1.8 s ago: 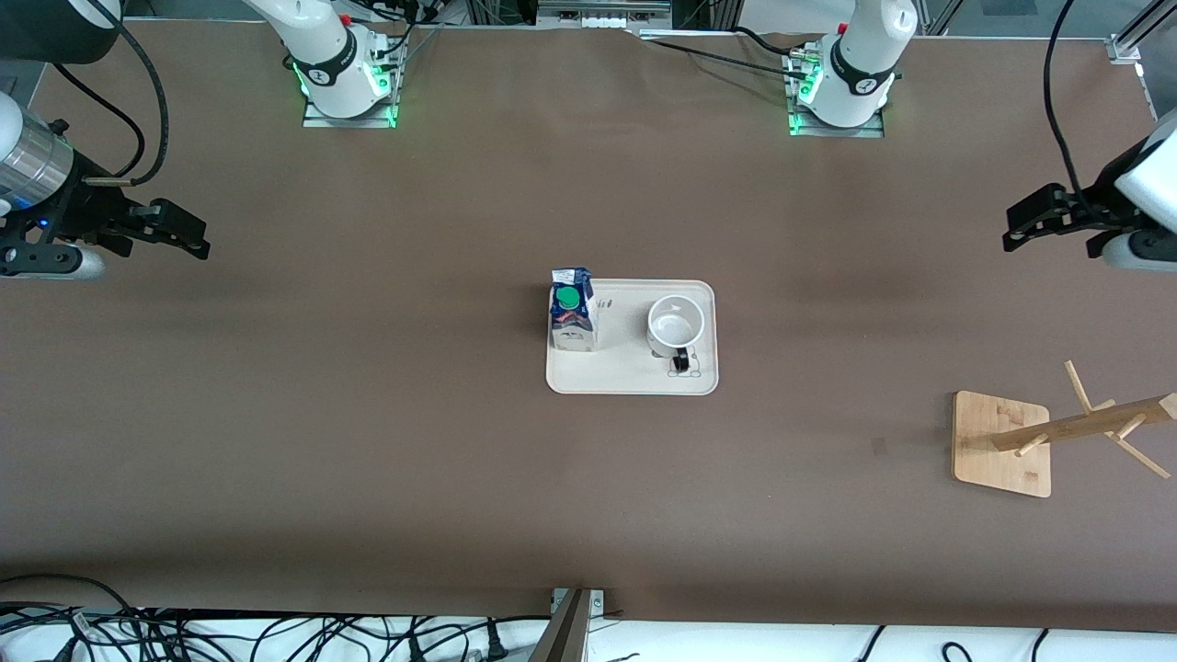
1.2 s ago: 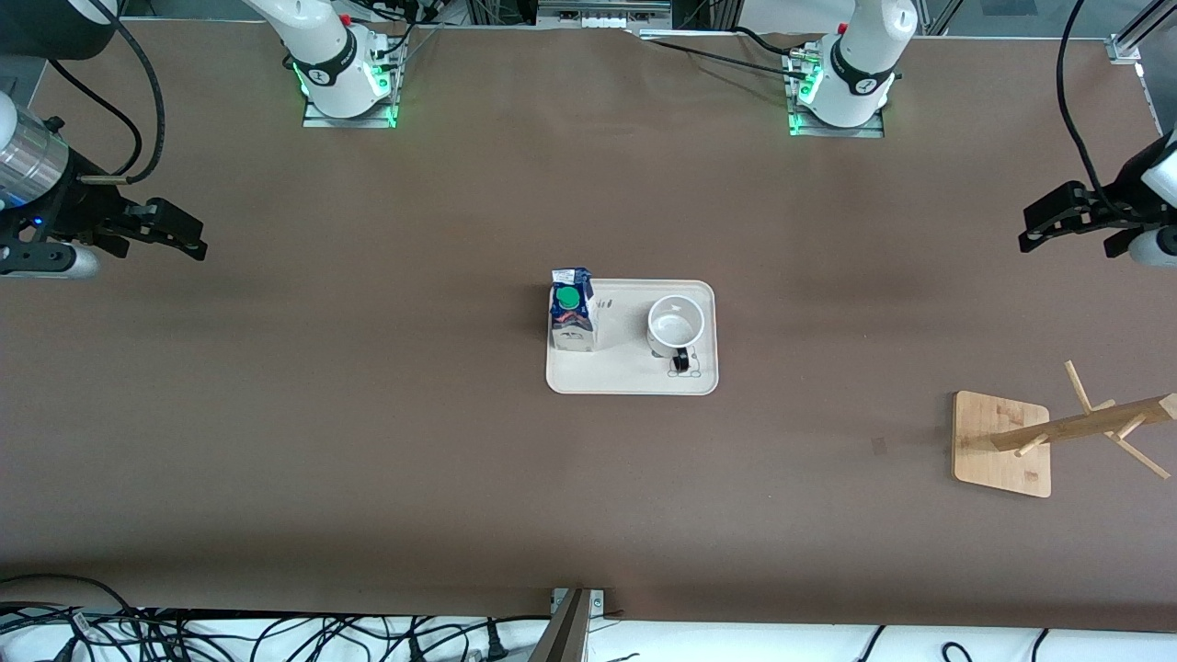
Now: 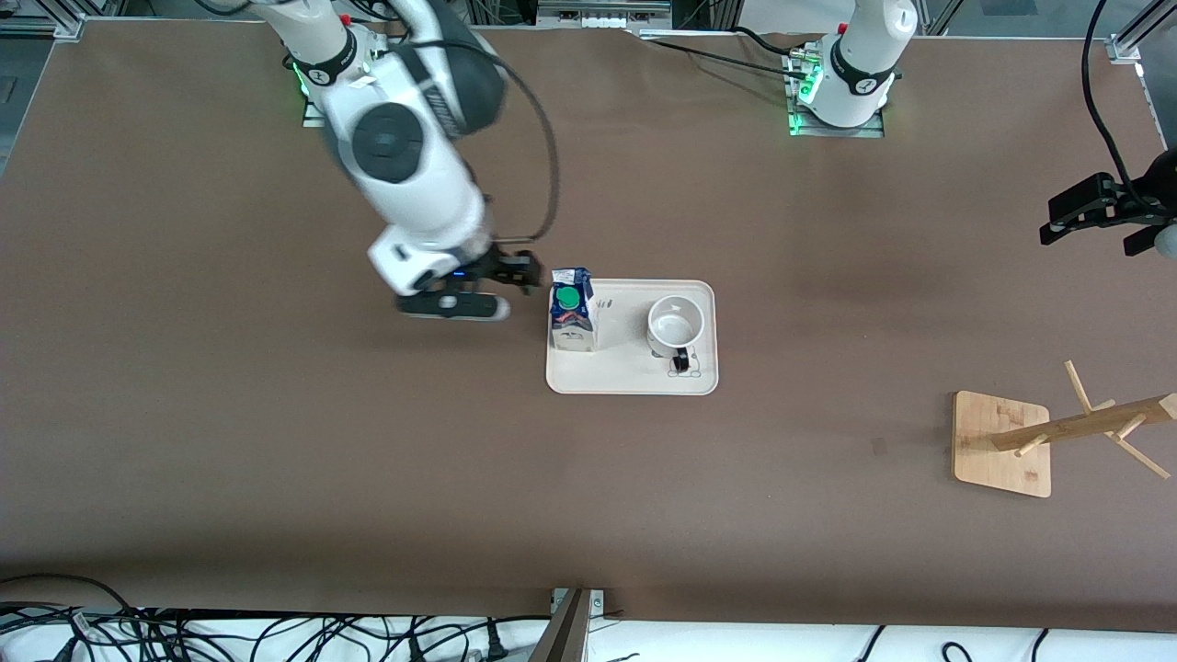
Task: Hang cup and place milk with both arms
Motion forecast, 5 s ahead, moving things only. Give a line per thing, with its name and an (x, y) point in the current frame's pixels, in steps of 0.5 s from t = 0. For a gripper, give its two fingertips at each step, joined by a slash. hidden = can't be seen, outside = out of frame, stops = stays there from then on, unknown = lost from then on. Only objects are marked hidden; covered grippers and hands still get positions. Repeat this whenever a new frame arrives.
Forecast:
blue and white milk carton: (572, 309) (572, 309) (572, 309) (501, 332) (383, 343) (335, 344) stops
robot's left gripper: (1045, 237)/(1124, 248) (1042, 232)/(1120, 242) (1027, 223)/(1103, 235) (1019, 224)/(1095, 237) (913, 234)/(979, 257) (818, 251)/(870, 281) (844, 272)/(895, 303) (775, 266)/(828, 293) (662, 281)/(716, 298) (629, 304)/(680, 317) (621, 304)/(671, 313)
robot's right gripper: (464, 285)/(523, 288) (541, 282)/(595, 292) (552, 290)/(588, 297) (491, 318)/(518, 321) (337, 333)/(366, 331) (303, 335)/(333, 333) (285, 336)/(339, 332) (254, 336)/(313, 332) (185, 300)/(253, 295) (158, 284)/(229, 279) (144, 283)/(215, 279)

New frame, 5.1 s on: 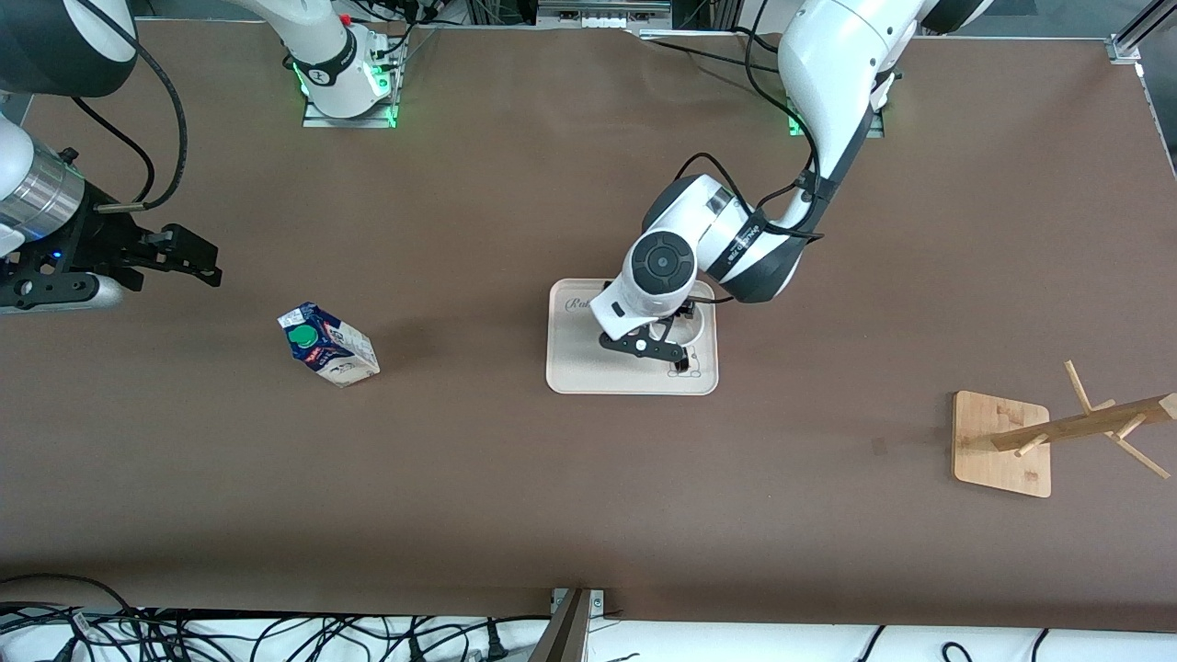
white smiley mug: (675, 327) (675, 327) (667, 319) (660, 311) (663, 316) (732, 350) (914, 400) (1022, 421) (1058, 424) (1064, 416) (1070, 409)
robot's left gripper: (620, 303)/(670, 312) (624, 312)/(672, 321) (623, 316)/(663, 318) (630, 309)/(634, 309) (628, 315)/(631, 315) (703, 332)/(707, 332) (876, 376)/(880, 376) (992, 396)/(996, 397) (1027, 402)/(1031, 403) (1036, 401)/(1040, 401) (1050, 391)/(1064, 394)

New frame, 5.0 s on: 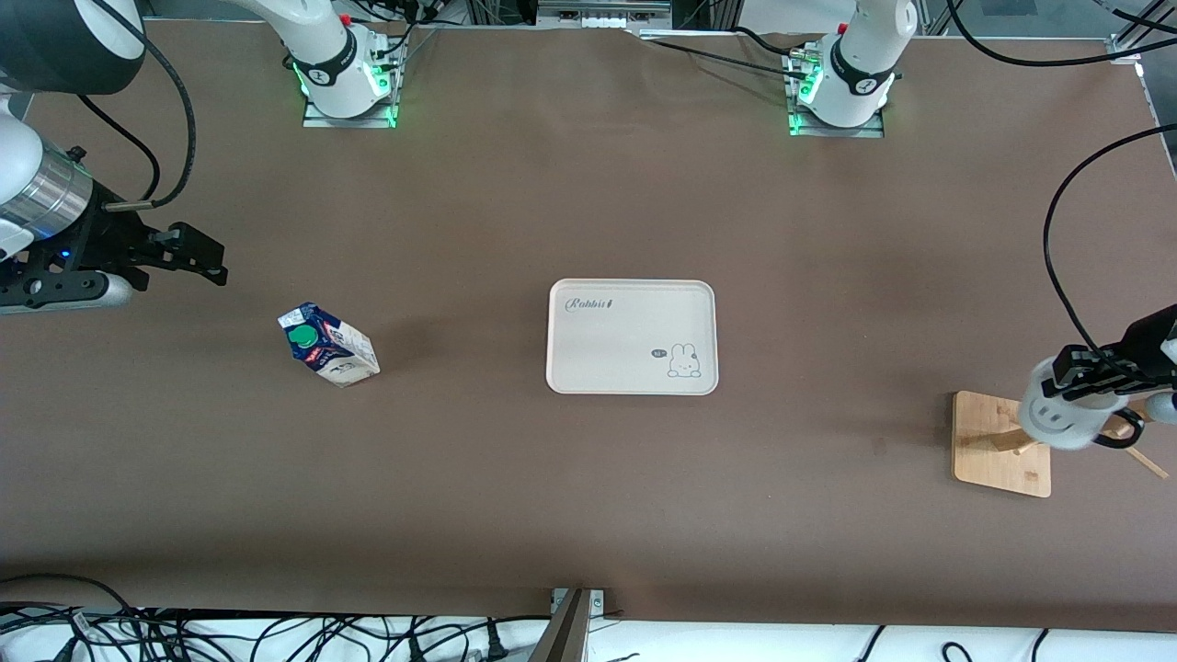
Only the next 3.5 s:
white smiley mug: (1070, 408) (1076, 418) (1090, 445) (1083, 435) (1078, 424) (1084, 436) stops
robot's left gripper: (1049, 391)/(1064, 394) (1044, 326)/(1107, 337) (1042, 254)/(1121, 265) (1055, 227)/(1140, 236) (1041, 219)/(1124, 229) (1025, 223)/(1108, 232) (1074, 234)/(1155, 243) (1069, 220)/(1150, 228)

